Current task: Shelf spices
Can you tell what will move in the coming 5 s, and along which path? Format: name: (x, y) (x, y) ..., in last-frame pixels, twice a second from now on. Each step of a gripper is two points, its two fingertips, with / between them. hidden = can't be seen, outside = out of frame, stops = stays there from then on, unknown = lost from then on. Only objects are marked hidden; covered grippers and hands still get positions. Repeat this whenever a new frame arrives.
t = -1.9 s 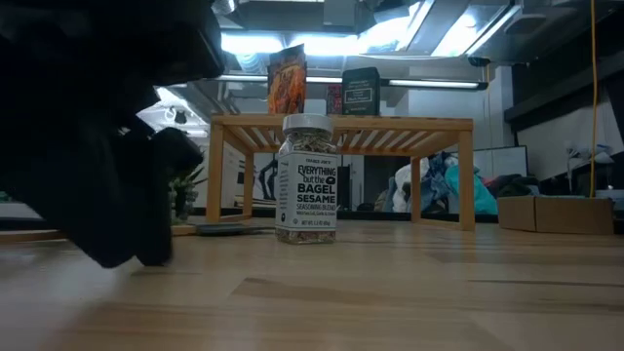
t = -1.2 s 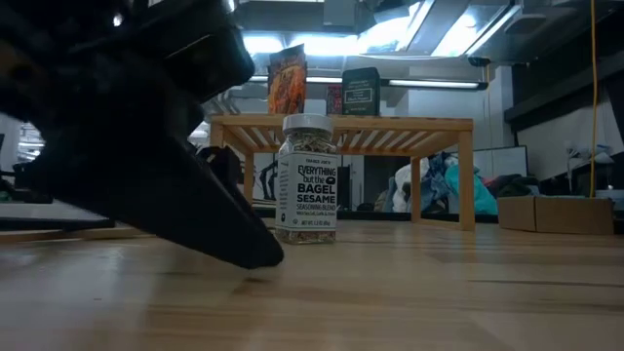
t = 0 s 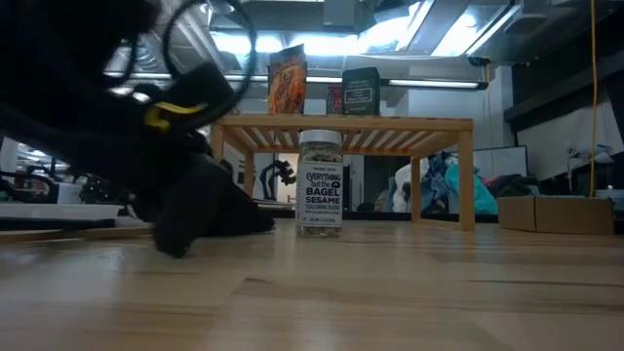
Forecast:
robot's left gripper: (254, 208)/(268, 225) (262, 209)/(274, 227) (239, 194)/(251, 207) (247, 157)/(256, 163) (248, 157)/(257, 162) (246, 156)/(254, 160) (245, 156)/(252, 159) (245, 155)/(252, 158) (245, 157)/(251, 160) (245, 157)/(251, 161) (249, 160)/(257, 162)
robot's right gripper: outside outside outside (478, 49)/(478, 50) (479, 45)/(479, 45) outside outside outside (556, 51)/(556, 51) (554, 54)/(553, 54) (554, 56)/(553, 56)

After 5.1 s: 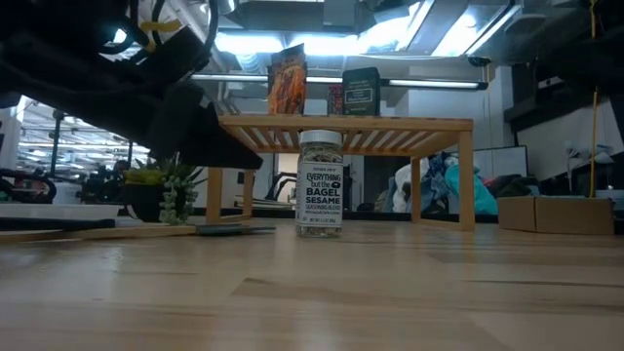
bagel seasoning jar: (320, 183) (320, 183) (320, 183) (320, 183) (320, 183) (320, 183) (319, 183) (316, 183) (314, 162) (295, 108) (264, 58)
robot's left gripper: (250, 161)/(259, 164) (272, 169)/(278, 170) (277, 172)/(283, 169) (276, 170)/(289, 165) (291, 194)/(307, 192) (306, 185)/(328, 180) (303, 188)/(326, 184) (307, 184)/(323, 181) (312, 173)/(323, 169) (293, 104)/(303, 99) (257, 51)/(265, 47)

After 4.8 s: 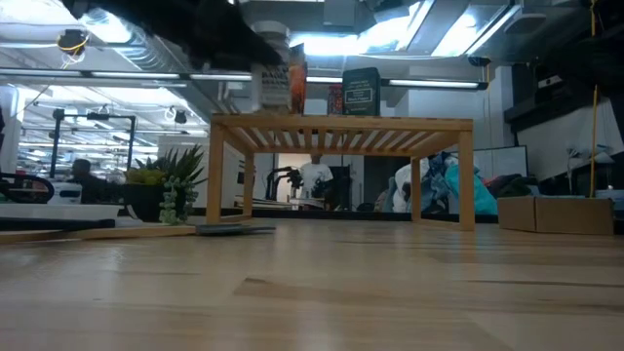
bagel seasoning jar: (271, 69) (254, 41) (253, 67) (250, 80) (249, 86) stops
robot's left gripper: (270, 67)/(278, 61) (252, 37)/(258, 32) (252, 64)/(257, 60) (249, 76)/(253, 72) (250, 85)/(256, 80) (259, 73)/(265, 67) (242, 41)/(247, 33) (189, 45)/(188, 31) (159, 63)/(155, 49) (174, 77)/(172, 71) (171, 101)/(170, 100)

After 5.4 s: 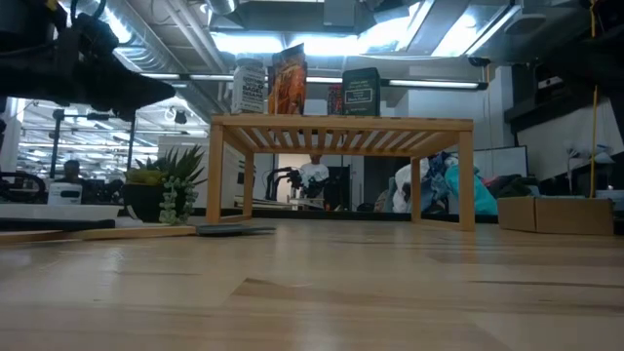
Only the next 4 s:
robot's left gripper: (173, 96)/(173, 95) (170, 83)/(170, 82) (170, 93)/(169, 91) stops

